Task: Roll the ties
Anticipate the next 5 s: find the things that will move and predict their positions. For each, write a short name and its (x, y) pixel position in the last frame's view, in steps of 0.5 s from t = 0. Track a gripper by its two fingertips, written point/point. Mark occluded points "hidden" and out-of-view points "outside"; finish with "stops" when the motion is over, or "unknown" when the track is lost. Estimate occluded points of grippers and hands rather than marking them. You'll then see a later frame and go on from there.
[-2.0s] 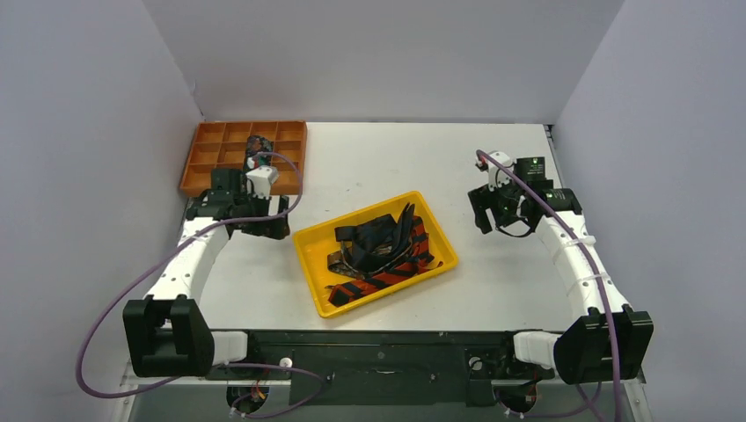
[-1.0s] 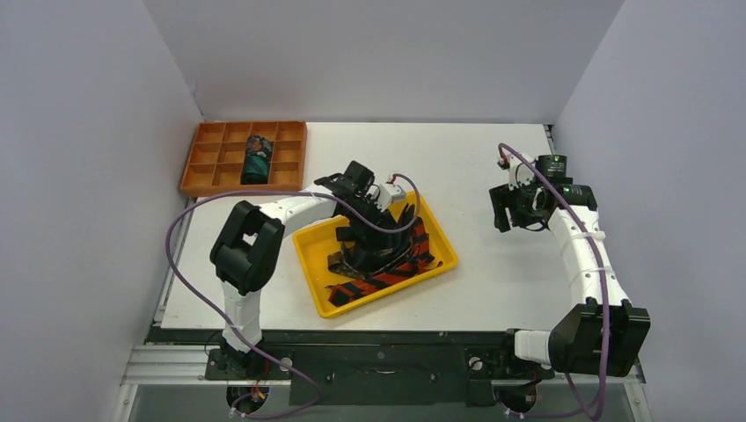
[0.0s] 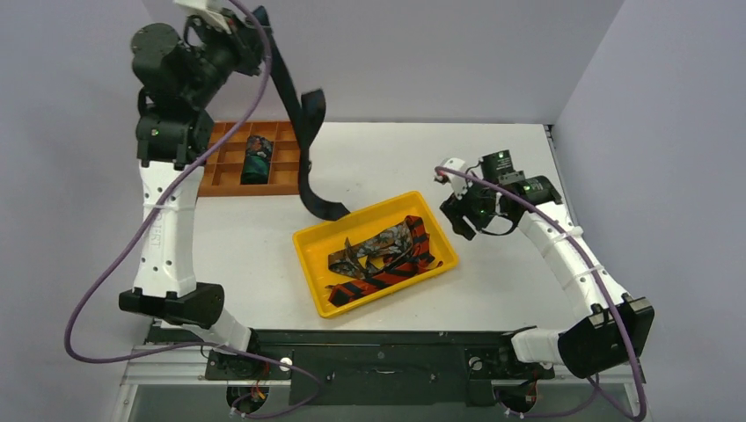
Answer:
dark tie: (296, 112) (260, 143) (235, 167) (239, 185) (240, 196) (242, 208) (244, 214) (248, 216) (250, 218) (251, 218) (285, 217)
yellow tray: (375, 253) (375, 252) (374, 251) (411, 214) (422, 197) (433, 181) (442, 164) (449, 150) stops
red striped tie: (388, 275) (387, 274) (386, 272) (412, 229) (424, 211) (435, 193) (445, 176) (451, 163) stops
olive patterned tie: (373, 252) (373, 249) (372, 247) (407, 208) (419, 191) (431, 173) (440, 157) (444, 146) stops
robot's left gripper: (267, 26)/(269, 27) (178, 34)/(181, 34) (169, 58)/(172, 57) (188, 67)/(191, 66) (208, 90)/(210, 89) (205, 100)/(207, 99) (206, 102)/(208, 101) (214, 117)/(216, 116) (215, 129)/(217, 129) (216, 135)/(218, 135) (219, 143)/(221, 143)
robot's right gripper: (455, 230)/(469, 211) (406, 283)/(405, 260) (388, 294)/(385, 278) (414, 252)/(416, 245) (413, 202)/(417, 189) (366, 214)/(369, 207) (448, 206)/(452, 200) (356, 208)/(361, 199) (324, 194)/(330, 192) (316, 198)/(318, 198) (377, 206)/(379, 207)

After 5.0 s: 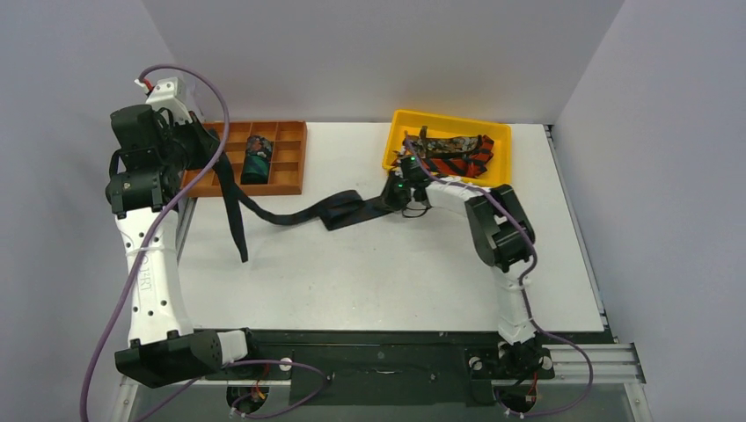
dark tie: (286, 217) (345, 208) (355, 230) (376, 231) (378, 232) (378, 232) (382, 232) (386, 233) (390, 233) stops
robot's left gripper: (219, 143)/(221, 143) (202, 147)/(203, 146) (208, 130)/(209, 129) (280, 134)/(281, 133) (283, 128)/(284, 127) (280, 127)/(281, 126) (247, 148)/(249, 147) (272, 227)/(275, 226) (261, 229)/(290, 232) (381, 201)/(387, 225) (420, 224)/(420, 245)
robot's right gripper: (375, 206)/(377, 207) (482, 229)/(484, 230) (500, 239)/(503, 241) (441, 210)/(455, 209) (316, 203)/(333, 187) (285, 213)/(300, 193) (323, 216)/(324, 215) (391, 234)/(391, 232) (426, 240)/(431, 227) (487, 242)/(495, 239) (486, 248)/(493, 248)

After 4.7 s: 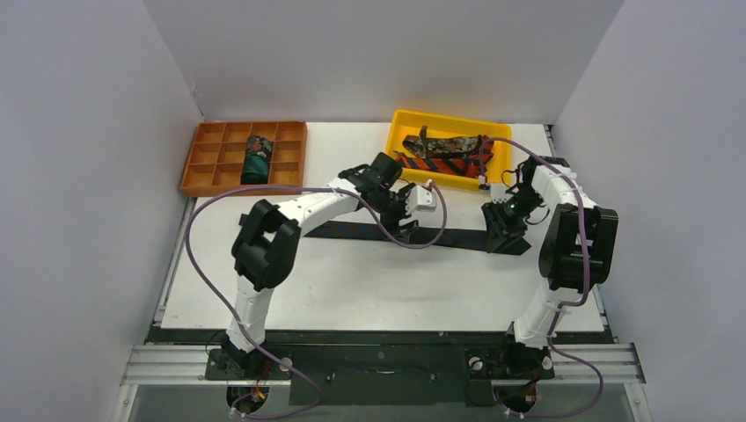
dark tie: (394, 233) (393, 236) (388, 249) (387, 257) (387, 265) (387, 268) (385, 265) (385, 263) (386, 263) (389, 262) (395, 262)
robot's left gripper: (408, 218)/(408, 241) (415, 225)/(415, 246) (391, 246)/(392, 253) (384, 260)/(387, 277) (411, 275)/(410, 290) (415, 280)/(415, 284) (407, 271)/(407, 273) (405, 250)/(405, 252) (403, 257)/(403, 259) (409, 256)/(409, 258) (415, 262)/(415, 263)
robot's right gripper: (488, 251)/(495, 250) (486, 242)/(493, 242) (473, 250)/(479, 248) (470, 267)/(477, 265) stops

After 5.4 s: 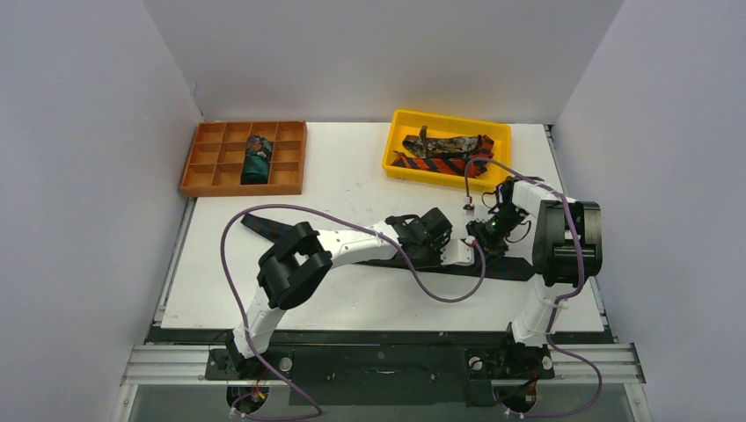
dark tie: (399, 262) (401, 262) (403, 261) (403, 261) (403, 261) (415, 260) (431, 258) stops
robot's left gripper: (425, 262)/(425, 264) (433, 260)/(433, 262) (433, 260)/(433, 262) (433, 260)/(433, 262) (433, 259)/(433, 262) (407, 233)/(412, 265) (365, 227)/(371, 252) (377, 234)/(387, 240) (366, 240)/(373, 241) (354, 239)/(361, 240) (337, 234)/(355, 241)
robot's right gripper: (471, 270)/(477, 270) (462, 268)/(469, 269) (458, 268)/(462, 269) (456, 263)/(459, 264) (456, 261)/(457, 262) (474, 256)/(475, 257) (494, 264)/(496, 264) (495, 265)/(497, 265) (498, 266)/(500, 266) (521, 275)/(524, 275) (520, 280)/(522, 280)

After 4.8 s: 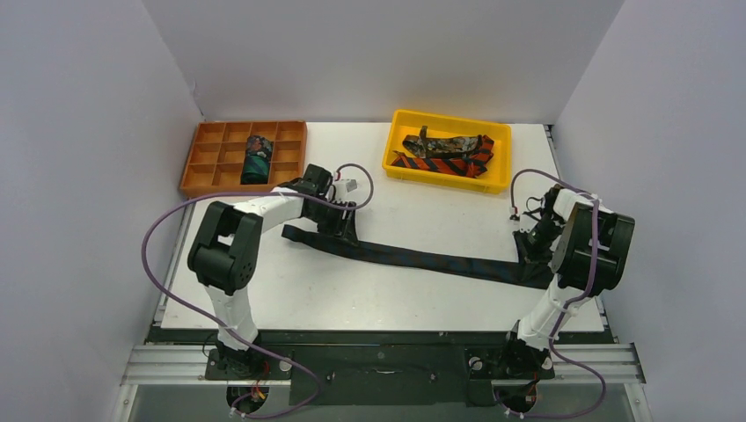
dark tie: (429, 260) (430, 260) (435, 261) (436, 261) (438, 259) (442, 258) (445, 258) (445, 258) (459, 257) (478, 255) (479, 257)
robot's left gripper: (345, 241)/(357, 243) (345, 232)/(350, 256) (334, 235)/(330, 260) (314, 234)/(313, 237) (310, 234)/(310, 246) (318, 250)/(319, 266) (319, 228)/(331, 255) (318, 199)/(342, 220) (321, 197)/(347, 212) (322, 205)/(348, 219) (325, 208)/(350, 222)
robot's right gripper: (520, 280)/(523, 280) (522, 281)/(524, 280) (528, 280)/(530, 280) (532, 280)/(534, 280) (536, 280)/(539, 279) (548, 259)/(552, 257) (558, 260)/(570, 258) (552, 266)/(567, 266) (565, 272)/(568, 272) (603, 256)/(606, 256) (526, 254)/(529, 254)

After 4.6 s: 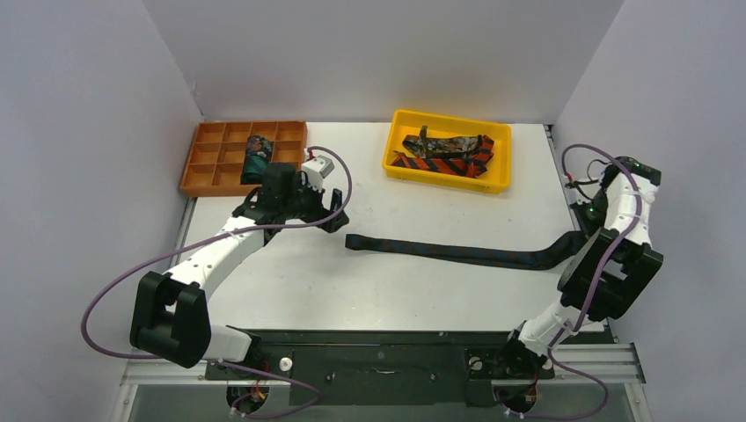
robot's left gripper: (323, 206)/(349, 219) (326, 213)/(350, 226) (326, 233)/(349, 245) (339, 242)/(359, 262) (376, 246)/(386, 262) (399, 258)/(406, 264) (384, 253)/(391, 254) (365, 212)/(382, 232) (345, 230)/(365, 246) (346, 245)/(366, 255) (358, 251)/(376, 257)
robot's right gripper: (586, 251)/(589, 250) (516, 261)/(518, 261) (544, 270)/(547, 270) (548, 245)/(557, 240) (516, 216)/(537, 210) (492, 243)/(506, 241) (499, 248)/(514, 244) (509, 223)/(535, 210) (505, 227)/(526, 220) (498, 246)/(516, 243) (494, 256)/(511, 252)

